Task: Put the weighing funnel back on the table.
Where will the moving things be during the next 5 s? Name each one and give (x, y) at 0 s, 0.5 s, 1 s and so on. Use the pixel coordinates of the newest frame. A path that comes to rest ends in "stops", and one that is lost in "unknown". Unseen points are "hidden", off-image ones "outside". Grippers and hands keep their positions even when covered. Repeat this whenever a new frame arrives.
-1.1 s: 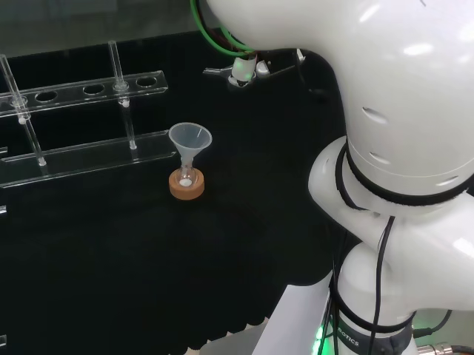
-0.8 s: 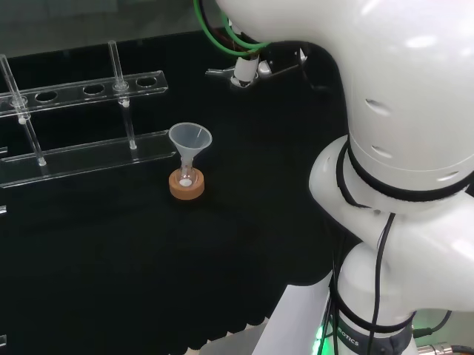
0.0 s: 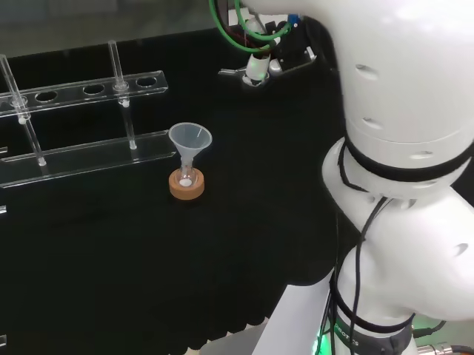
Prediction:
glass weighing funnel: (245, 75) (249, 82) (246, 95) (243, 107) (240, 115) (239, 122) (237, 129) (237, 132) (237, 132) hidden hidden
robot's hand: (257, 78) (268, 81) (259, 92) (251, 105) (247, 115) (243, 124) (243, 127) stops

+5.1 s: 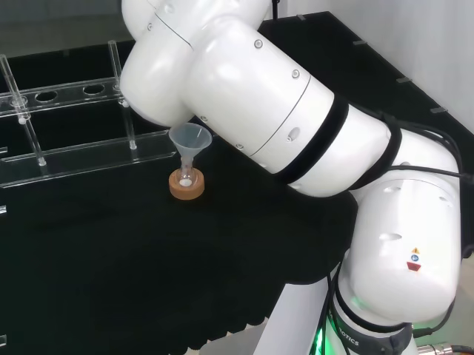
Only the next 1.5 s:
robot's hand: (240, 129) (233, 118) (232, 100) (232, 91)

